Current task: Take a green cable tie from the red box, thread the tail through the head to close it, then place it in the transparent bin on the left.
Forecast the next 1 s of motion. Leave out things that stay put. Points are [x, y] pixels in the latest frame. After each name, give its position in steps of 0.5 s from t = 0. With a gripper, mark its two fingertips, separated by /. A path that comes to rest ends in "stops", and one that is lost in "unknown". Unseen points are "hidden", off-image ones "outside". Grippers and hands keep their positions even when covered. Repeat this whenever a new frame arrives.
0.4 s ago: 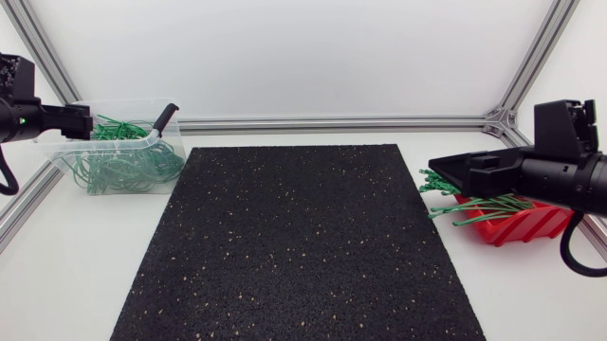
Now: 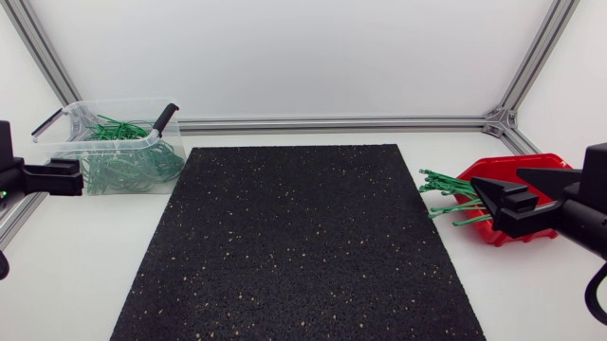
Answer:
robot's left gripper: [23, 160]/[84, 163] [21, 191]/[86, 191] [55, 210]/[112, 210]
robot's right gripper: [465, 180]/[514, 171] [471, 197]/[525, 190] [473, 207]/[527, 205]

